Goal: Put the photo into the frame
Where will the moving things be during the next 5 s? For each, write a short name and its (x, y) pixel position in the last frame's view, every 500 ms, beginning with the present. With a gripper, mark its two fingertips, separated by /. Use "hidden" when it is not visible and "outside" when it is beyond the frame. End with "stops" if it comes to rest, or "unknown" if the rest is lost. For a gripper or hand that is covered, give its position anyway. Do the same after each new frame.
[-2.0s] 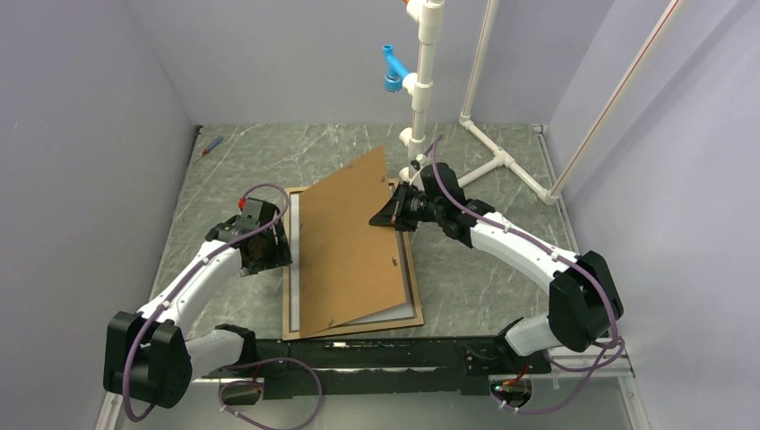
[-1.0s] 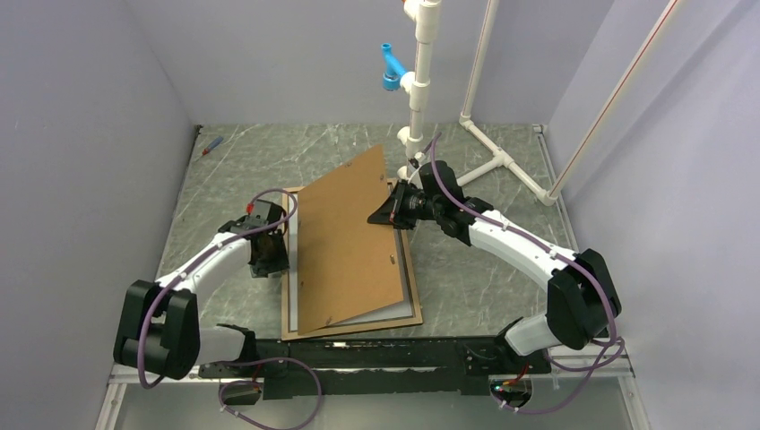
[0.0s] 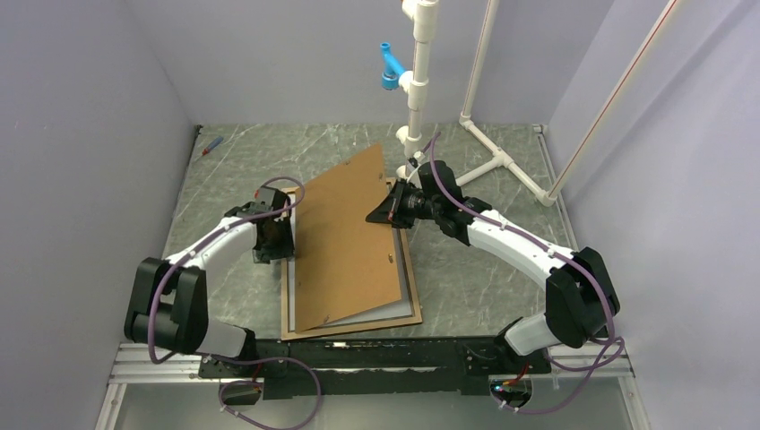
robot's left gripper: (270, 261)/(289, 258) (282, 262)/(286, 262) (267, 254)/(291, 253) (257, 245)/(288, 240) (259, 254)/(290, 248) (258, 253)/(290, 247) (260, 251)/(293, 245) (262, 254)/(294, 247) (257, 260)/(286, 249) (267, 239)/(295, 230) (276, 233)/(302, 226)
robot's right gripper: (368, 217)/(368, 218) (368, 217)/(368, 217) (368, 217)/(368, 218) (368, 216)/(369, 216) (369, 210)/(370, 210) (364, 218)/(365, 218) (359, 228)/(359, 228) (356, 229)/(357, 230) (357, 230)/(358, 231) (360, 231)/(361, 231) (364, 232)/(365, 232)

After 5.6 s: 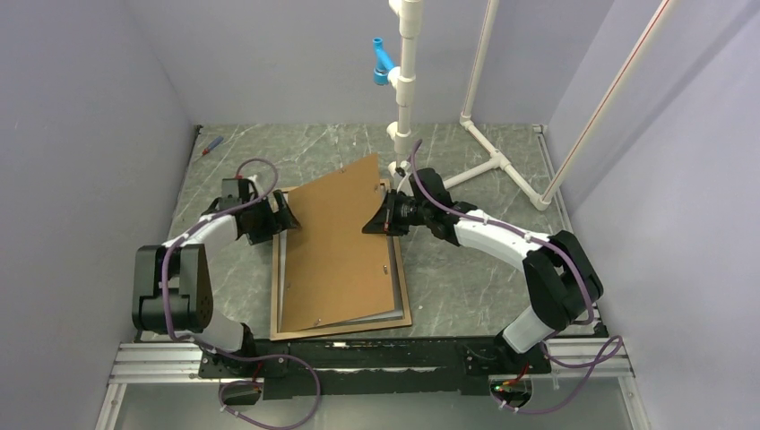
robot's left gripper: (274, 236)/(300, 225) (275, 237)/(296, 221) (277, 234)/(299, 219) (283, 235)/(306, 222) (257, 236)/(287, 222) (256, 240)/(288, 229) (263, 253)/(295, 243) (276, 261)/(307, 255) (268, 288)/(301, 282) (267, 296)/(300, 290) (270, 295)/(303, 288)
robot's right gripper: (364, 232)/(364, 232) (361, 232)/(362, 232) (359, 246)/(373, 247) (361, 259)/(390, 259) (365, 262)/(397, 260) (366, 262)/(399, 256) (366, 261)/(399, 254) (376, 263)/(410, 258) (394, 289)/(426, 285) (392, 289)/(415, 285) (401, 286)/(407, 285)

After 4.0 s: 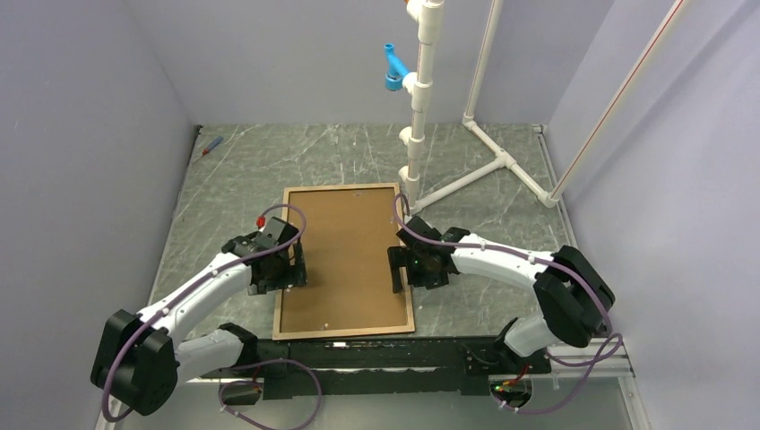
robot's left gripper: (267, 291)/(300, 284) (267, 296)/(300, 290) (270, 295)/(303, 288) (268, 291)/(301, 281) (268, 285)/(296, 277) (277, 287)/(288, 284) (280, 285)/(281, 285) (274, 273)/(292, 266) (276, 229)/(297, 222) (281, 227)/(296, 223) (286, 225)/(287, 225)
robot's right gripper: (395, 289)/(426, 286) (391, 289)/(413, 285) (401, 286)/(407, 285) (389, 287)/(418, 281) (389, 286)/(419, 283) (387, 285)/(417, 282) (389, 285)/(418, 282) (392, 263)/(421, 266) stops

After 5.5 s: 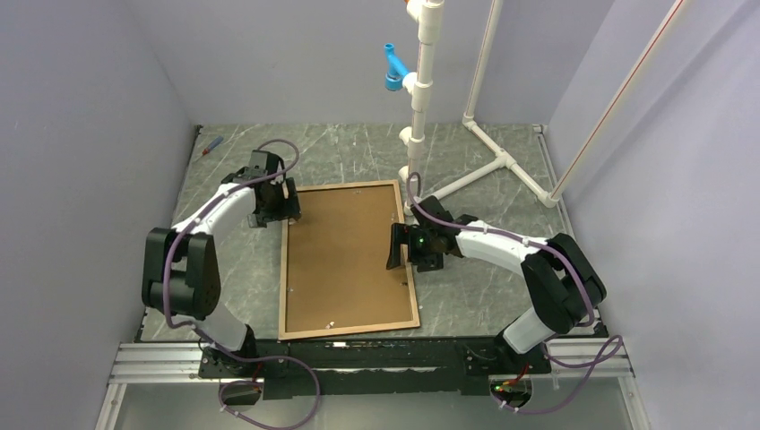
brown backing board: (344, 258) (333, 261) (327, 263) stops
wooden picture frame: (344, 258) (333, 261) (327, 263) stops
robot's left gripper: (267, 225)/(296, 218) (272, 225)/(302, 218) (318, 229)/(343, 226) (363, 238)/(373, 234) (377, 226)/(384, 223) (382, 229)/(387, 227) (385, 229)/(390, 226) (387, 228)/(393, 225) (366, 209)/(381, 201) (347, 248)/(369, 244) (374, 271)/(395, 276)
robot's right gripper: (387, 267)/(416, 269) (370, 290)/(398, 288) (371, 281)/(398, 283) (396, 254)/(413, 263) (392, 247)/(402, 255) (389, 251)/(391, 252) (389, 251)/(390, 252) (388, 251)/(389, 252) (387, 251)/(388, 252) (391, 248)/(397, 251) (414, 257)/(420, 261)

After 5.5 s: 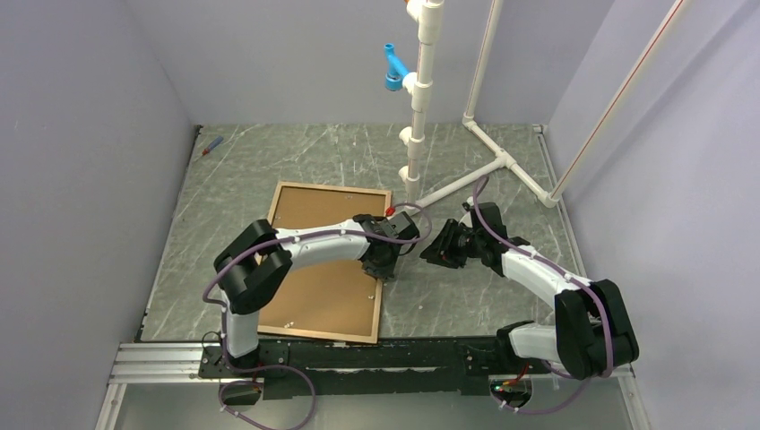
brown backing board: (321, 260) (303, 250) (285, 240) (285, 240) (285, 240) (285, 240) (292, 246) (300, 252) (313, 264) stops
wooden picture frame: (321, 260) (303, 250) (285, 240) (285, 240) (285, 240) (285, 240) (292, 246) (300, 252) (313, 264) stops
robot's left gripper: (379, 277)/(382, 278) (353, 261)/(353, 261) (312, 278)/(328, 284) (328, 248)/(351, 256) (355, 228)/(373, 237) (353, 233)/(363, 238) (355, 243)/(356, 244) (363, 278)/(363, 278) (368, 309)/(368, 309) (359, 319)/(379, 345) (371, 302)/(396, 322)
robot's right gripper: (422, 254)/(428, 258) (424, 255)/(430, 260) (425, 256)/(431, 260) (426, 259)/(432, 263) (427, 260)/(433, 264) (427, 260)/(433, 264) (428, 262)/(433, 266) (431, 260)/(440, 265) (432, 262)/(444, 267) (419, 270)/(440, 276) (395, 269)/(413, 270)

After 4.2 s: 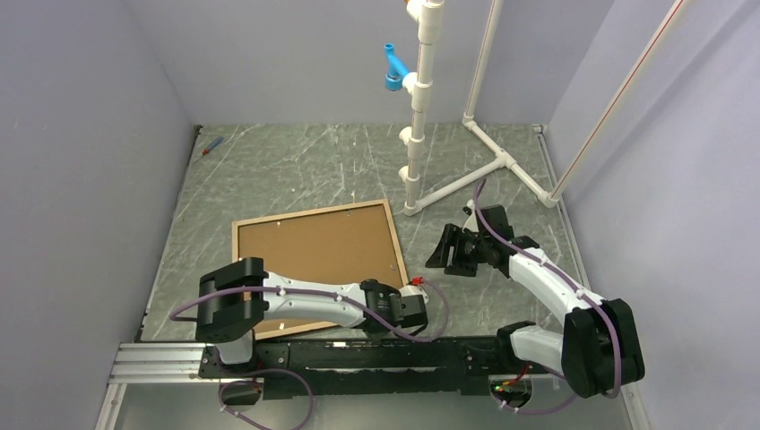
brown backing board: (317, 266) (317, 266) (317, 266) (333, 274) (348, 281) (362, 275) (364, 276) stops
wooden picture frame: (317, 266) (317, 266) (317, 266) (333, 274) (348, 281) (362, 275) (364, 276) stops
robot's left gripper: (368, 322)/(372, 327) (370, 311)/(395, 337) (355, 281)/(381, 294) (331, 270)/(361, 278) (317, 273)/(350, 279) (303, 275)/(336, 278) (277, 283)/(310, 277) (274, 288)/(305, 279) (295, 282)/(325, 277) (282, 283)/(314, 275) (273, 288)/(304, 278)
robot's right gripper: (427, 264)/(444, 270) (404, 273)/(427, 275) (394, 278)/(405, 276) (401, 292)/(405, 291) (430, 305)/(435, 306) (444, 296)/(448, 297) (440, 283)/(464, 289) (435, 269)/(464, 280) (436, 271)/(464, 282) (428, 277)/(457, 286) (430, 279)/(459, 286)

